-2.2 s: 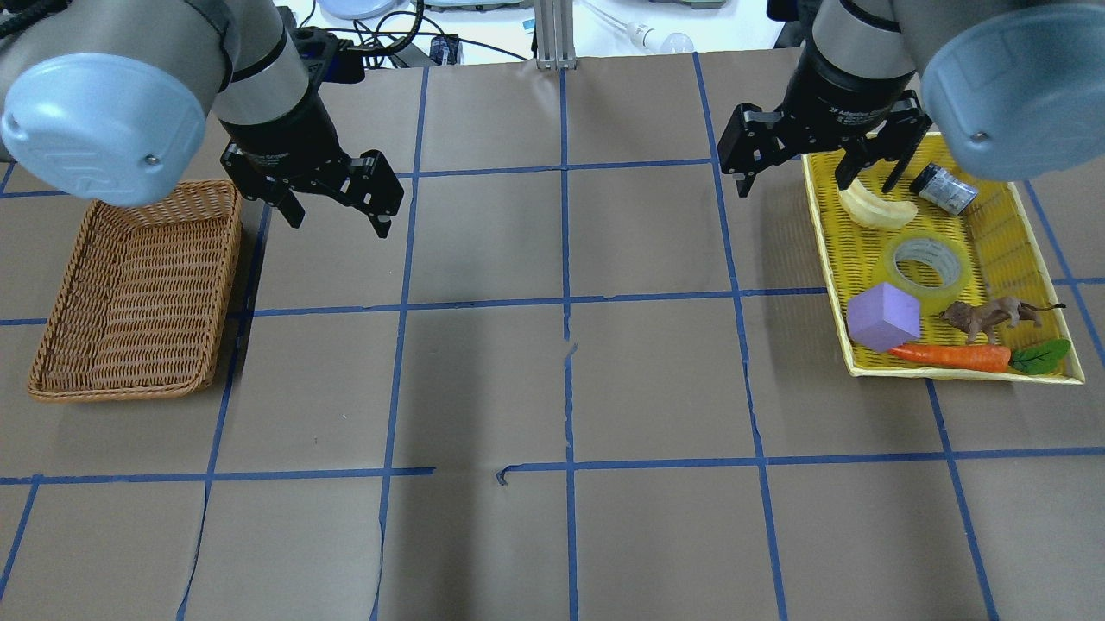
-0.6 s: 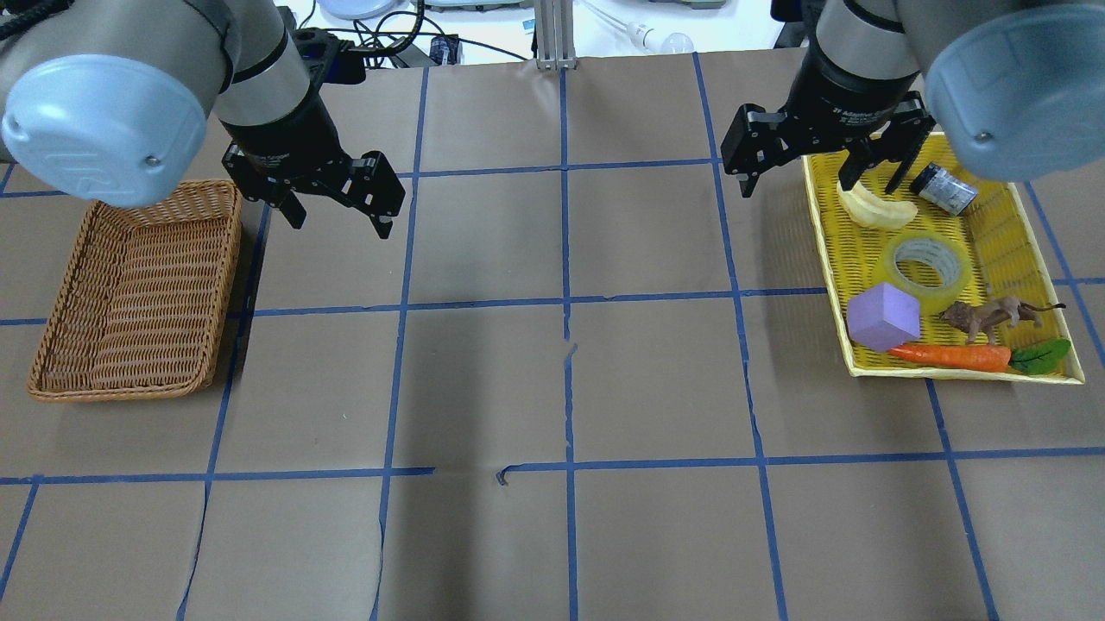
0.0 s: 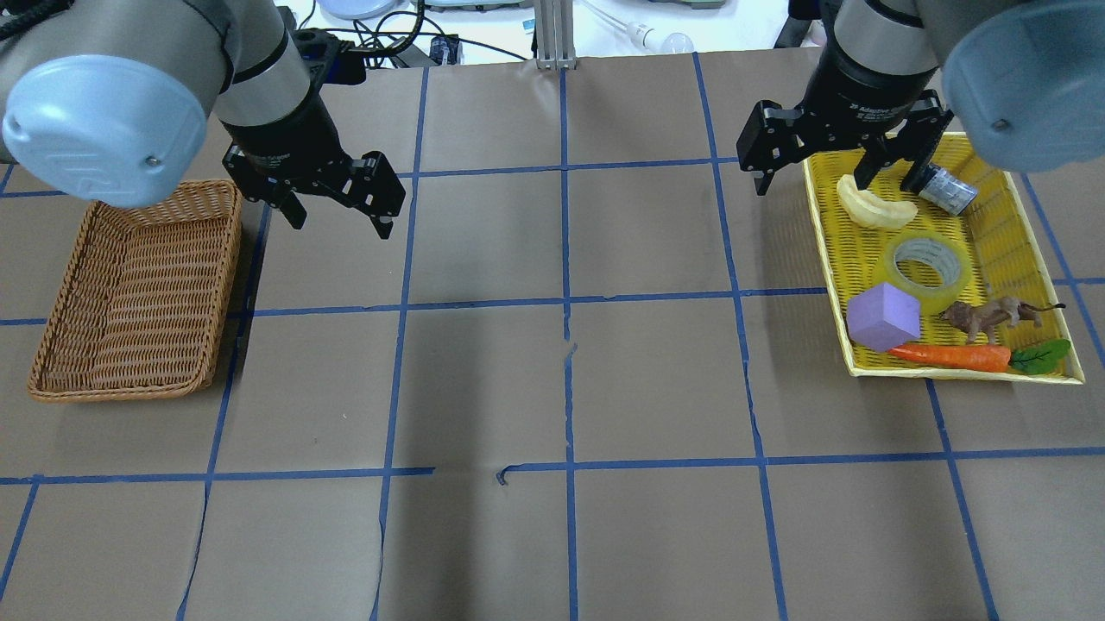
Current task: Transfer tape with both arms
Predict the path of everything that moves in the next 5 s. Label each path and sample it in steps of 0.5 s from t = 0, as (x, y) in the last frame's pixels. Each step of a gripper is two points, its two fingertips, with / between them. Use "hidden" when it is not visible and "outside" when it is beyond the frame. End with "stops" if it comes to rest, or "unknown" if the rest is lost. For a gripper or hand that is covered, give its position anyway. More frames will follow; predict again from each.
yellow tape roll: (922, 271) (922, 271) (922, 271) (922, 271) (922, 271) (922, 272) (924, 264) (927, 207) (814, 170) (663, 223) (626, 263)
robot's right gripper: (763, 186)/(854, 181) (773, 181)/(864, 178) (842, 178)/(927, 167) (920, 198)/(988, 184) (929, 241)/(989, 228) (928, 266)/(974, 257) (948, 264)/(962, 261) (961, 206)/(975, 202) (839, 163)/(854, 159) (693, 217)/(707, 216) (603, 289)/(617, 288)

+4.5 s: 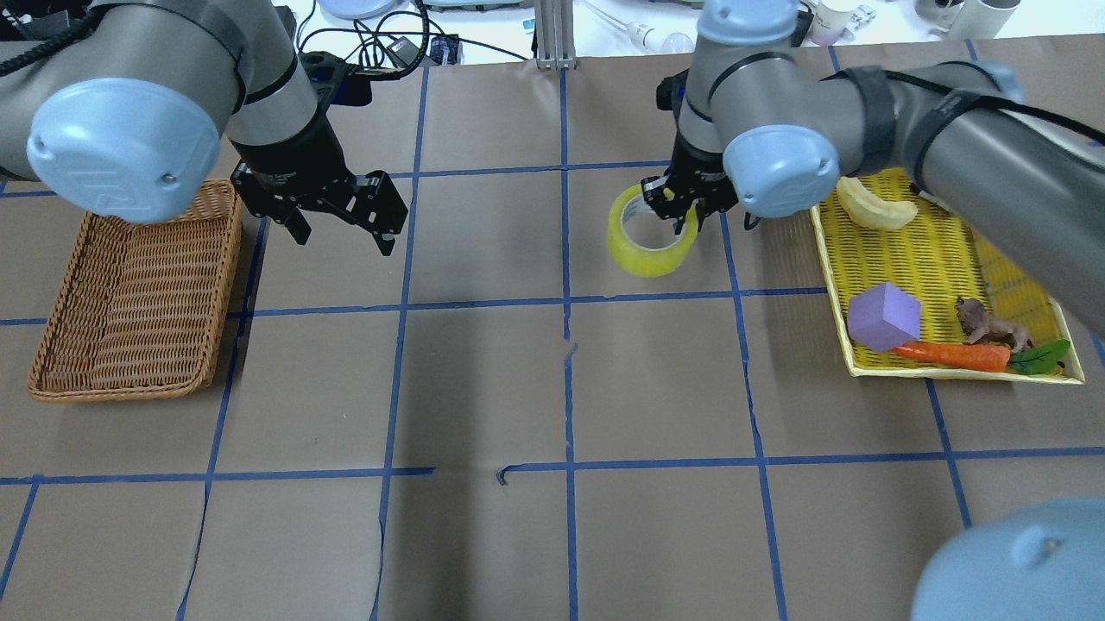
yellow tape roll: (653, 229) (624, 266) (594, 302) (565, 339) (565, 340) (565, 340) (565, 340) (565, 340) (565, 340) (562, 334) (530, 315)
robot's left gripper: (308, 239)/(386, 248) (307, 238)/(385, 248) (308, 239)/(385, 248) (307, 240)/(385, 249) (319, 244)/(397, 251) (401, 277)/(471, 276) (466, 325)/(532, 325) (490, 332)/(553, 331) (499, 331)/(558, 331) (519, 331)/(545, 333) (500, 305)/(513, 308)
robot's right gripper: (683, 224)/(698, 222) (599, 294)/(613, 292) (591, 331)/(605, 329) (573, 310)/(618, 303) (624, 218)/(698, 213) (738, 169)/(828, 163) (752, 162)/(845, 158) stops

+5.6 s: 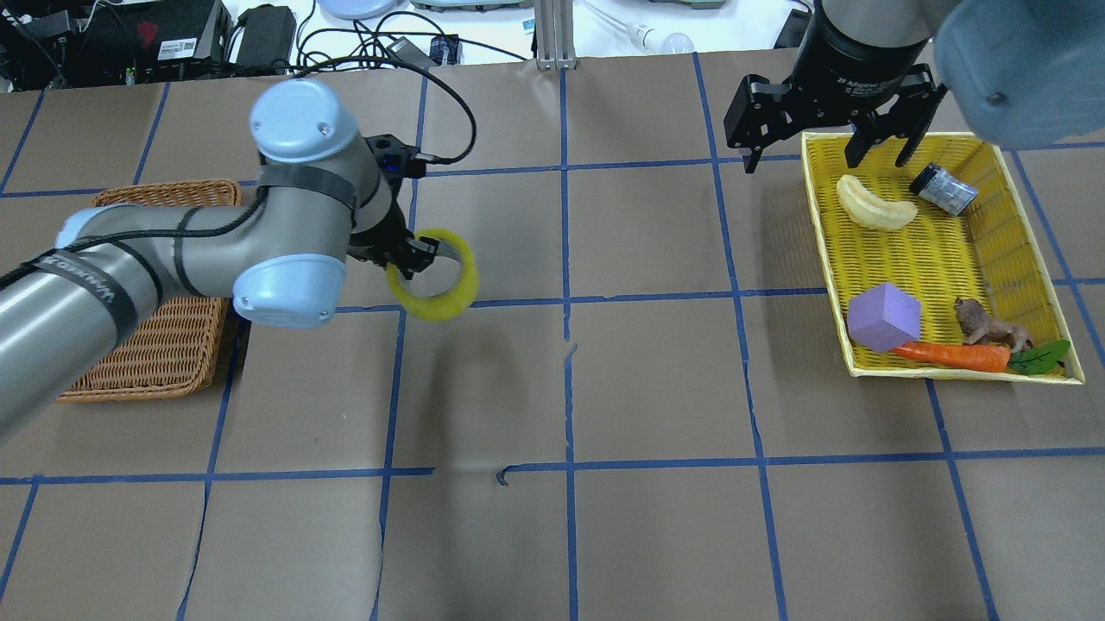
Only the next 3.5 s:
yellow tape roll: (432, 274) (219, 265) (133, 285) (139, 300) stops
robot's left gripper: (337, 259)/(352, 261) (180, 262)/(195, 264) (78, 277)/(93, 280) (92, 289)/(110, 291) (75, 216)/(139, 225) (194, 194)/(261, 200) (272, 181)/(347, 184) (275, 177)/(356, 180)

